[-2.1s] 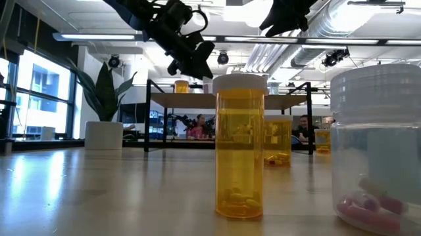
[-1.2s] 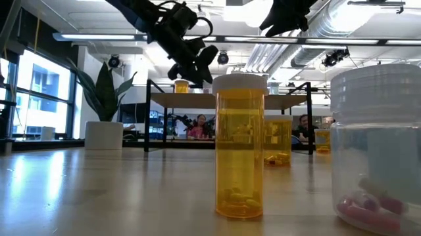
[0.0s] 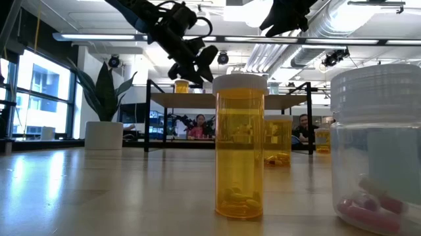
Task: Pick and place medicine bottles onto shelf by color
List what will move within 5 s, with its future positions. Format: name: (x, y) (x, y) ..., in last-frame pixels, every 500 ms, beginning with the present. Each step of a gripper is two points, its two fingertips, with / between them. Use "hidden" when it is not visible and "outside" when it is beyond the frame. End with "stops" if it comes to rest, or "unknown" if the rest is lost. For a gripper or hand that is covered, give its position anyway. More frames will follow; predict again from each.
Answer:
robot's left gripper: (204, 84)/(212, 82) (199, 68)/(207, 65) (189, 56)/(195, 53) (194, 70)/(200, 65) (205, 68)/(210, 61) (200, 83)/(204, 75) (204, 76)/(208, 65) (207, 72)/(211, 60) stops
robot's right gripper: (261, 30)/(266, 37) (264, 34)/(269, 40) (268, 31)/(272, 40) (283, 34)/(284, 43) (317, 56)/(316, 67) (361, 42)/(353, 57) outside/(407, 32) outside outside outside outside

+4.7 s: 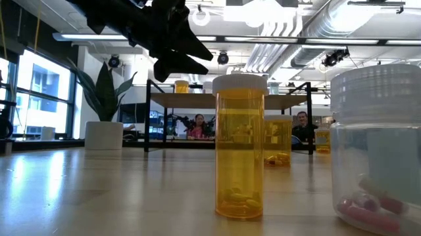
slim orange pill bottle: hidden hidden hidden hidden hidden hidden hidden (263, 53) (254, 59) hidden hidden
robot's left gripper: (207, 72)/(211, 60) (207, 72)/(211, 60) (207, 72)/(211, 60) (207, 72)/(211, 60) (204, 68)/(208, 56) (189, 66)/(191, 58) (186, 70)/(188, 64) (185, 71)/(187, 65) (184, 74)/(186, 67) stops
robot's right gripper: outside outside outside outside outside (363, 82)/(362, 87) (279, 52)/(282, 56) (259, 43)/(263, 46) (251, 54)/(255, 56) (242, 80)/(245, 81) (243, 84)/(246, 85)

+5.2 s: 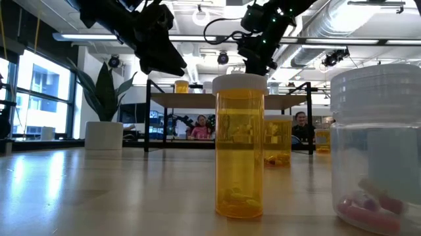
robot's left gripper: (183, 74)/(185, 68) (183, 74)/(185, 68) (183, 74)/(185, 68) (183, 74)/(185, 68) (182, 75)/(185, 69) (181, 77)/(183, 71) (179, 80)/(184, 71) (195, 70)/(196, 57) (224, 83)/(225, 70) (238, 118)/(242, 111) (258, 148)/(267, 147)
robot's right gripper: (244, 85)/(247, 85) (244, 85)/(247, 86) (245, 85)/(248, 86) (244, 85)/(250, 87) (245, 74)/(251, 76) (248, 50)/(252, 53) (250, 41)/(252, 46) (262, 19)/(264, 26) (274, 43)/(276, 49) (276, 33)/(279, 40) (276, 32)/(278, 39)

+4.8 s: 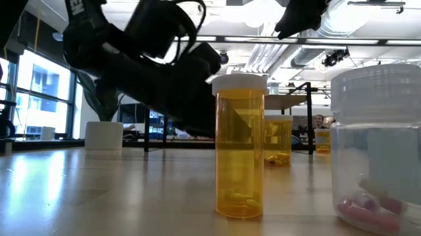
wide orange pill bottle: (277, 141) (279, 141) (283, 141) (283, 140) (282, 134) (270, 117) (240, 92) (217, 71) (187, 73) (179, 83) (179, 84)
robot's left gripper: (248, 139)/(254, 136) (268, 146)/(279, 145) (277, 134)/(291, 132) (277, 135)/(288, 135) (279, 131)/(290, 129) (267, 117)/(278, 115) (239, 88)/(248, 83) (212, 71)/(220, 68) (182, 71)/(191, 71) (173, 83)/(183, 83) (174, 84)/(184, 84)

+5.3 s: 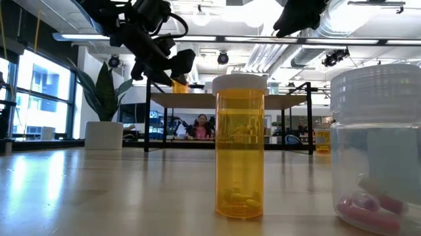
robot's left gripper: (174, 85)/(184, 84) (172, 84)/(184, 83) (168, 77)/(180, 76) (171, 85)/(183, 84) (172, 86)/(184, 85) (172, 86)/(184, 84) (171, 86)/(185, 84) (177, 78)/(191, 75) (177, 74)/(191, 72) (176, 74)/(191, 72) (170, 77)/(184, 77)

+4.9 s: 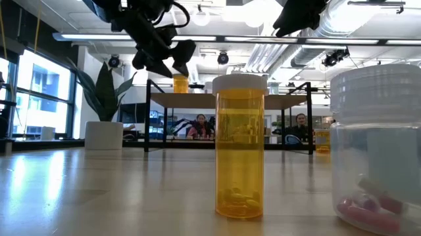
robot's left gripper: (172, 76)/(186, 75) (171, 77)/(186, 76) (175, 52)/(185, 45) (175, 51)/(182, 37) (171, 44)/(175, 27) (170, 40)/(174, 21) stops
robot's right gripper: (274, 29)/(277, 37) (274, 29)/(276, 37) (277, 21)/(277, 33) (296, 23)/(294, 34) (329, 44)/(331, 50) (359, 44)/(363, 50) (384, 89)/(393, 94) (385, 106)/(396, 111) (384, 119)/(396, 123) (389, 134)/(399, 137) (389, 133)/(395, 136)

